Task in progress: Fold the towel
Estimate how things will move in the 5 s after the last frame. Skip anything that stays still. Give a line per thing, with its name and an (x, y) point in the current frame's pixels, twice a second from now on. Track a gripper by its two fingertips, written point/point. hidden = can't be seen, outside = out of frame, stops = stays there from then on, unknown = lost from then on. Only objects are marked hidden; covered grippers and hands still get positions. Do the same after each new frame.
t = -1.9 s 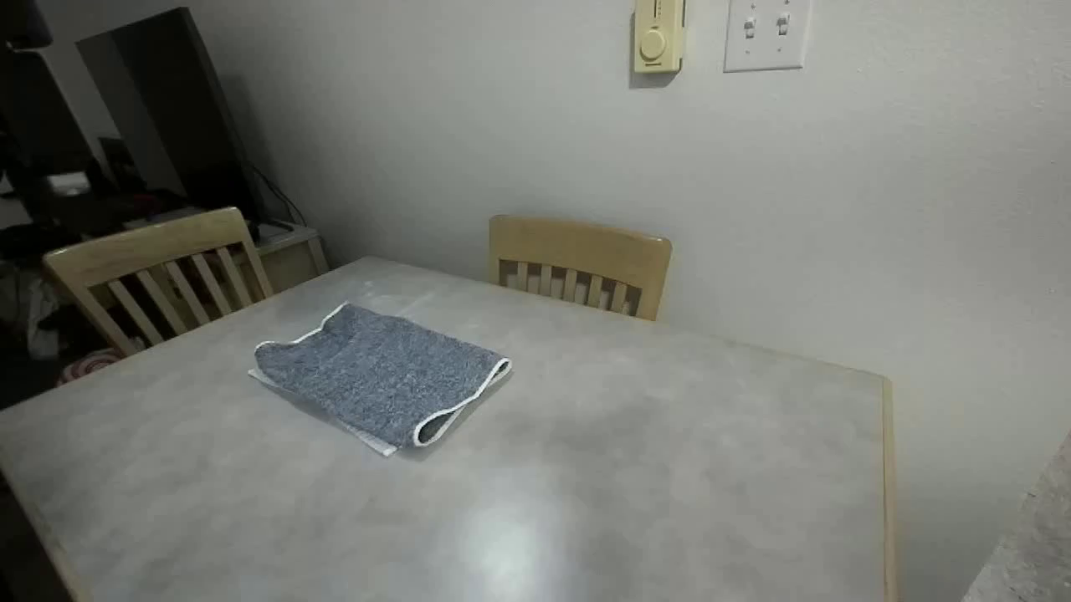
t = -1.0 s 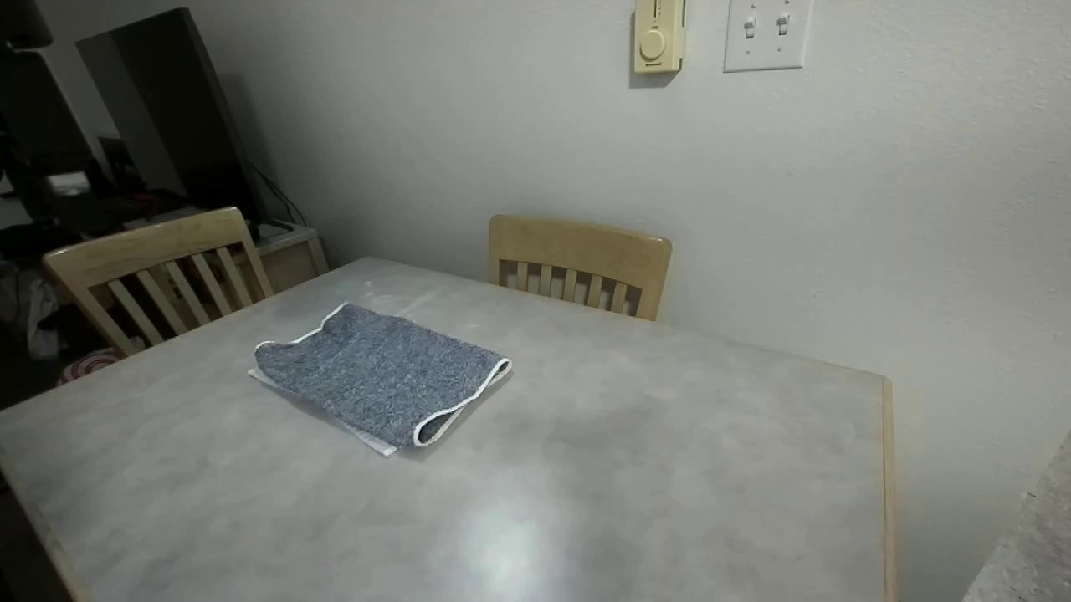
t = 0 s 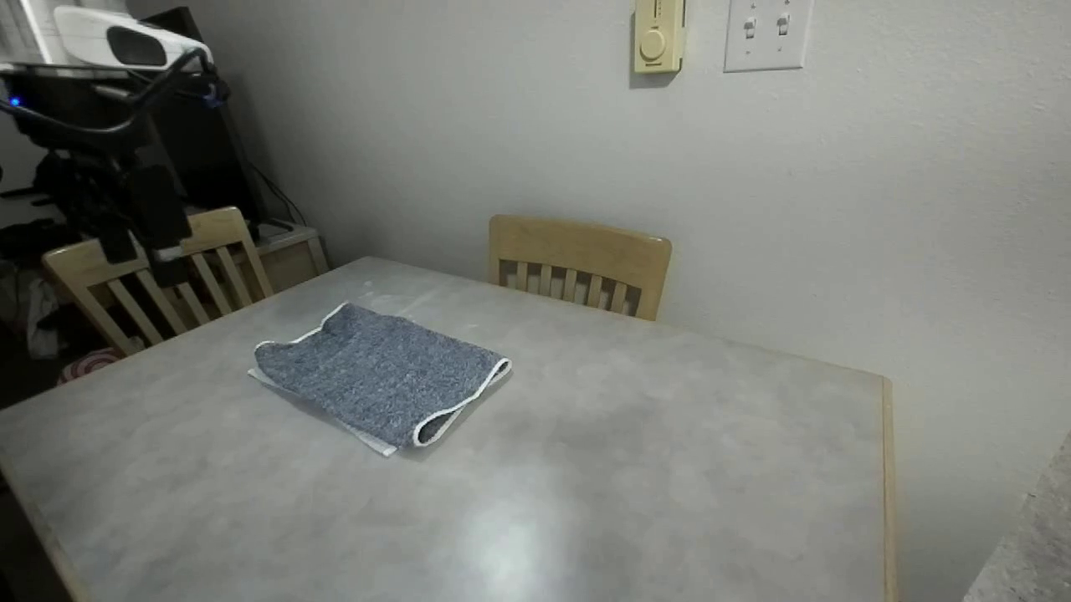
gripper: (176, 278)/(128, 258) (202, 274)/(153, 256) (247, 287)/(194, 274) (261, 306)/(207, 293) (266, 299)/(227, 279) (267, 327)/(232, 309) (268, 319)/(233, 302) (271, 331)/(230, 319) (273, 340)/(229, 334) (275, 341)/(232, 335) (281, 353)/(237, 352)

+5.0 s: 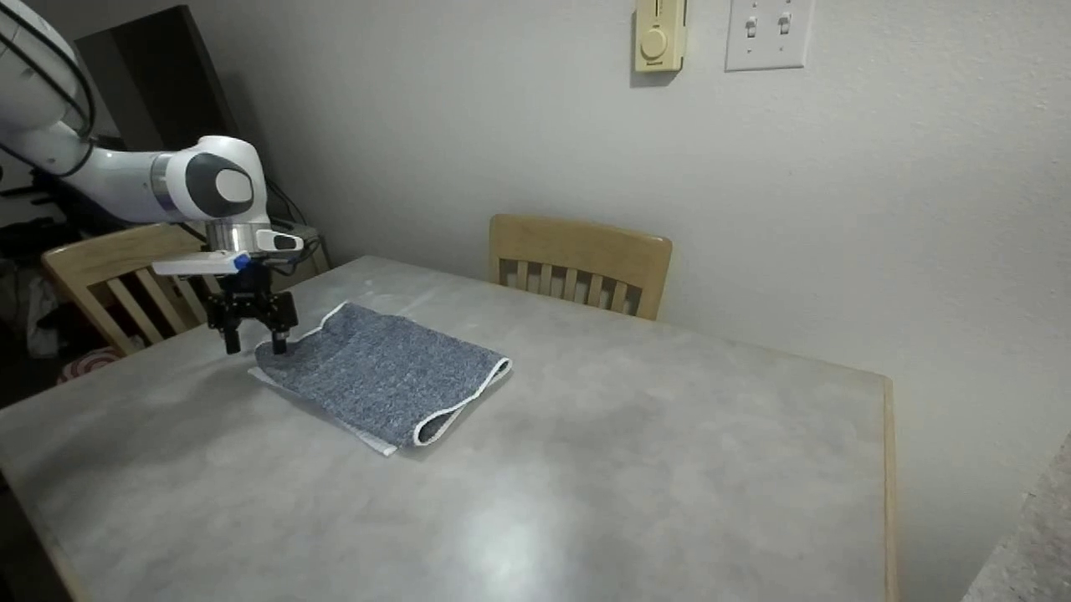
gripper: (281, 353)/(237, 352) (290, 338)/(247, 346) (309, 328)/(267, 336) (312, 332)/(272, 338) (322, 320)/(290, 322) (309, 323)/(285, 321) (297, 328)/(283, 322) (311, 326)/(295, 325) (331, 332)/(300, 338) (328, 332)/(297, 339) (321, 323)/(297, 330)

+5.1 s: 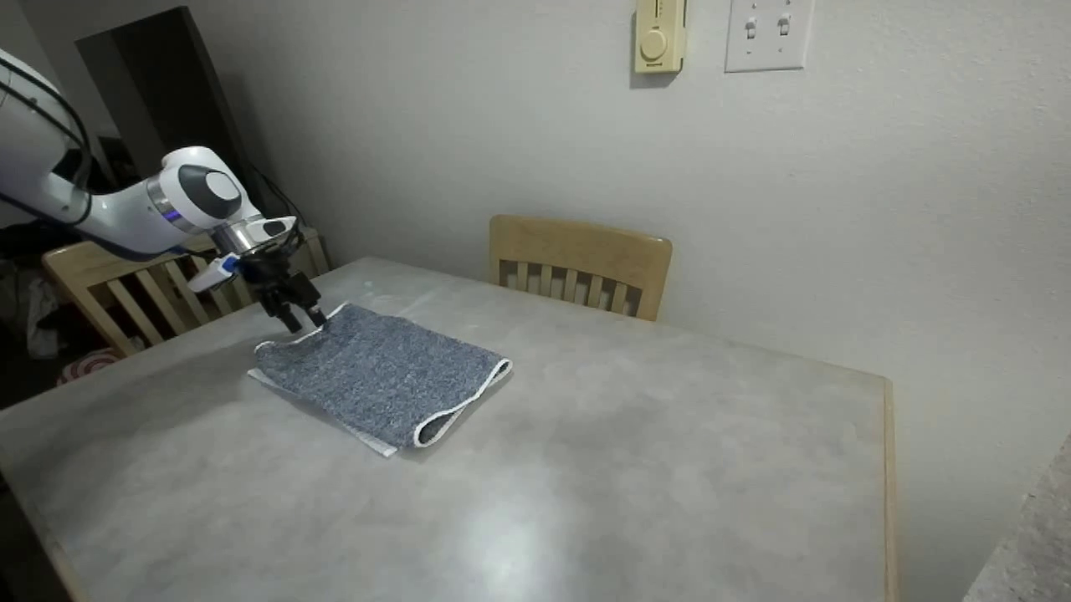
blue-grey towel with white trim: (382, 375) (382, 375) (382, 375) (382, 375) (382, 375) (375, 369) (367, 363) (360, 358) (356, 355) (346, 352) (346, 352)
gripper: (322, 322)/(298, 329) (329, 324)/(307, 331) (333, 327)/(311, 334) (334, 327)/(316, 334) (330, 333)/(323, 335) (320, 331)/(318, 331) (314, 326)/(312, 326) (305, 321)/(302, 321) (302, 307)/(300, 307) (290, 293)/(288, 293) (302, 292)/(300, 292)

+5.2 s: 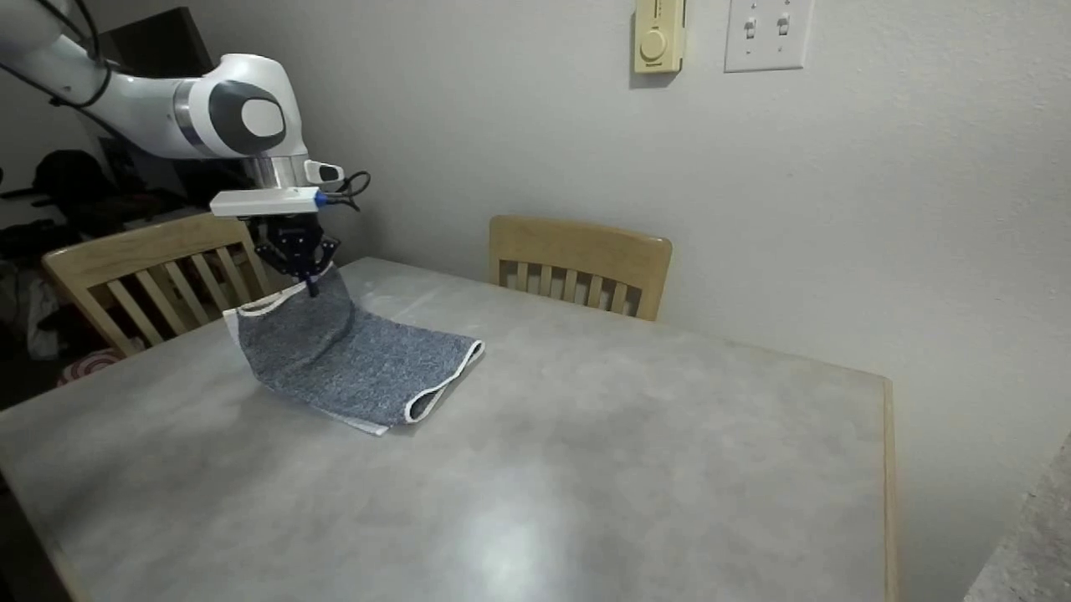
blue-grey towel with white trim: (348, 353) (355, 354) (365, 364) stops
gripper: (314, 293)/(311, 294) (335, 296)/(332, 296) (334, 298)/(330, 298) (333, 298)/(330, 299) (333, 299)/(330, 299) (337, 299)/(327, 299) (358, 291)/(323, 290) (372, 291)/(332, 284) (372, 295)/(335, 283) (372, 308)/(334, 290) (361, 323)/(322, 301)

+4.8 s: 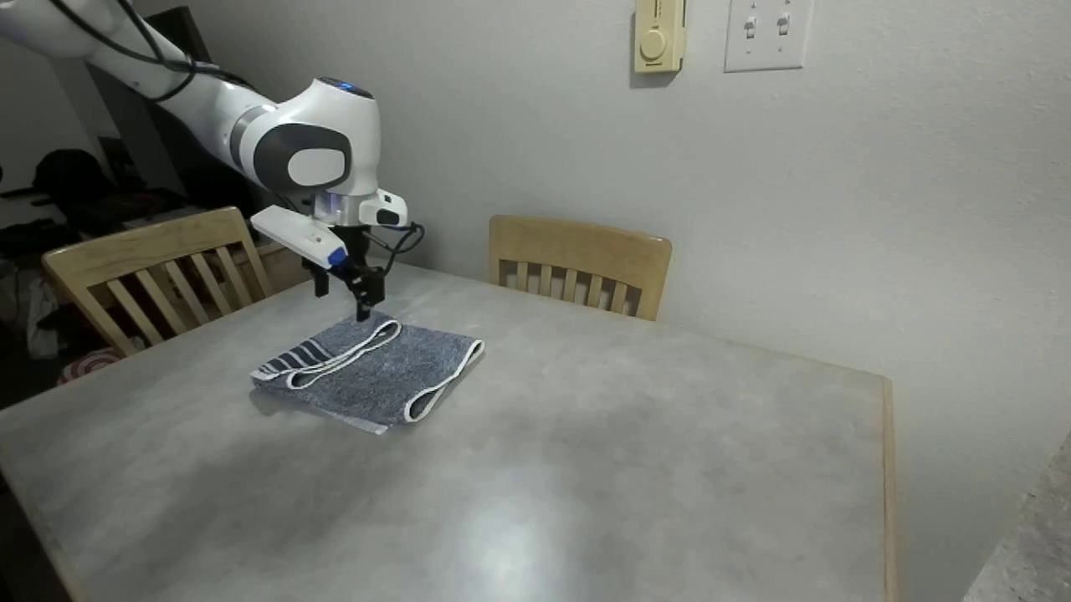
gripper: (364, 318)/(325, 297) (369, 329)/(329, 308) (415, 335)/(371, 325) (441, 333)/(396, 327) (449, 335)/(404, 330) (446, 321)/(404, 315) (461, 342)/(425, 331) (465, 357)/(431, 341) (470, 370)/(433, 348) (464, 381)/(426, 357) (460, 380)/(423, 357)

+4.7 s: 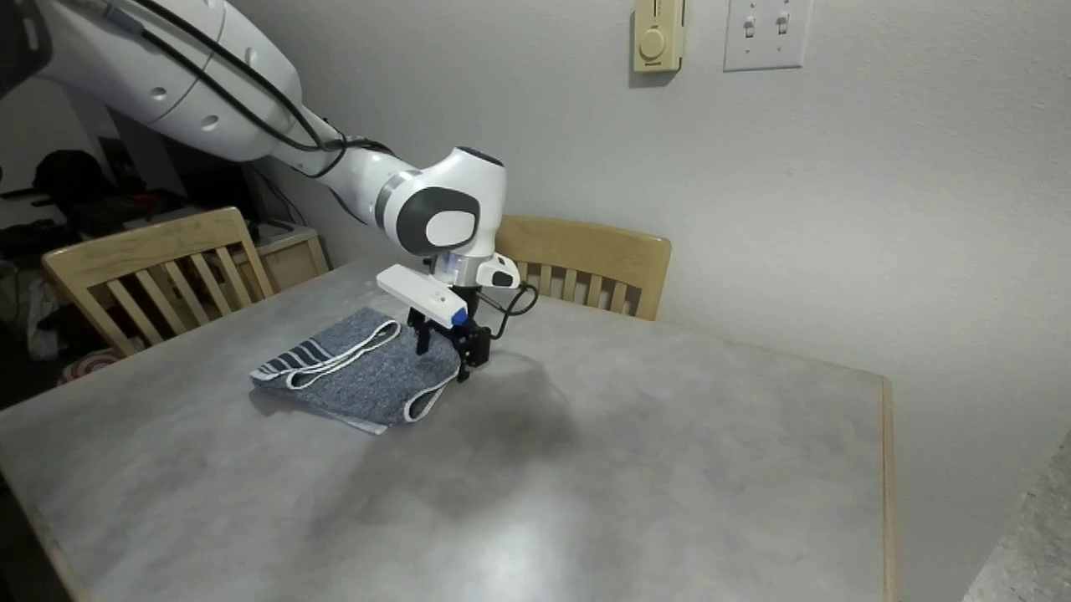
blue-grey towel with white trim: (370, 370) (370, 370) (365, 368) (361, 365) (365, 359) (368, 352) (368, 343) (368, 333) (362, 331) (356, 329) (353, 329)
gripper: (462, 381)/(423, 357) (457, 378)/(426, 359) (445, 374)/(434, 368) (433, 370)/(429, 367) (443, 351)/(439, 349) (443, 331)/(440, 329) (430, 308)/(428, 305) (413, 295)/(411, 293) (393, 298)/(390, 297) (379, 296)/(376, 295) (374, 296)/(371, 295)

